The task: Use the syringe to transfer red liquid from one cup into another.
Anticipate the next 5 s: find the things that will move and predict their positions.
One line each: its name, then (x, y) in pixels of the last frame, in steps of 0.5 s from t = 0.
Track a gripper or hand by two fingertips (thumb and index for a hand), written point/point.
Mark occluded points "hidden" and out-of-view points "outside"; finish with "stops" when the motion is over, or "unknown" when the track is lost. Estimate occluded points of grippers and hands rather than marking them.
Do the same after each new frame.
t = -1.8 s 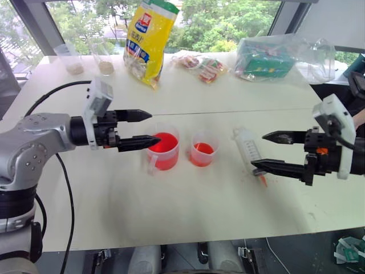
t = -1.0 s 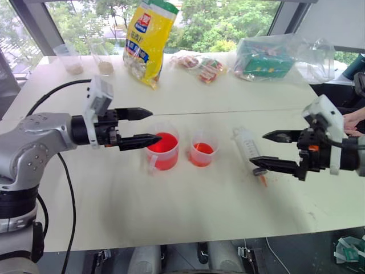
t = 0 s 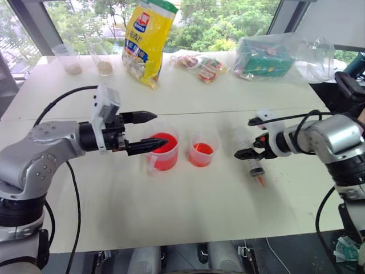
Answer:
clear plastic syringe: (249, 154) (249, 151) (230, 97) (184, 96) (161, 112) (160, 119) (160, 120) (160, 122) (160, 124) (160, 122) (161, 119)
left gripper: (157, 116)/(168, 141) (156, 114)/(168, 139) (147, 87)/(159, 112) (131, 72)/(144, 96) (130, 72)/(143, 96) (136, 76)/(147, 101) (141, 78)/(150, 102) (146, 78)/(154, 101) (151, 78)/(158, 101) (159, 85)/(163, 94) (164, 84)/(164, 86)
right gripper: (253, 145)/(234, 155) (248, 144)/(236, 150) (230, 87)/(216, 96) (185, 84)/(171, 96) (162, 100)/(148, 113) (161, 109)/(147, 122) (161, 111)/(147, 124) (161, 112)/(147, 125) (161, 113)/(147, 126) (162, 112)/(148, 124) (164, 109)/(150, 122)
hand on the left: outside (355, 148)/(361, 158) outside (346, 134)/(351, 144) (344, 131)/(349, 140) stops

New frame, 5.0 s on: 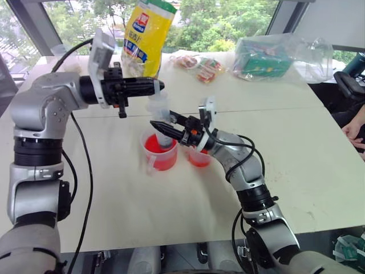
clear plastic syringe: (161, 119) (161, 117) (160, 115) (160, 112) (172, 107) (193, 101) (214, 95) (211, 103) (209, 104) (210, 105) (207, 109)
left gripper: (164, 84)/(164, 86) (163, 81)/(163, 83) (162, 79)/(162, 81) (147, 70)/(155, 87) (147, 56)/(158, 82) (162, 41)/(172, 67) (177, 26)/(185, 52) (194, 38)/(202, 64) (206, 43)/(211, 69) (217, 53)/(218, 68) (220, 68)/(220, 71)
right gripper: (164, 109)/(150, 122) (164, 110)/(150, 123) (164, 111)/(151, 124) (163, 108)/(149, 121) (174, 102)/(161, 114) (196, 97)/(181, 107) (218, 92)/(201, 100) (214, 98)/(198, 107) (212, 99)/(196, 109) (213, 100)/(197, 109) (209, 102)/(193, 112)

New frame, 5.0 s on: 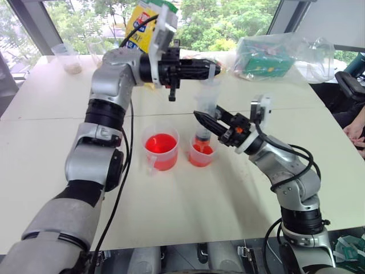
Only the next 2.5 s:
clear plastic syringe: (207, 109) (207, 112) (207, 113) (206, 113) (234, 93) (263, 95)
left gripper: (220, 68)/(220, 71) (218, 74)/(218, 77) (217, 74)/(217, 81) (191, 59)/(195, 79) (168, 66)/(175, 90) (165, 86)/(173, 110)
right gripper: (209, 102)/(193, 112) (209, 102)/(193, 113) (210, 102)/(194, 113) (210, 102)/(194, 113) (237, 82)/(222, 90) (265, 88)/(252, 91)

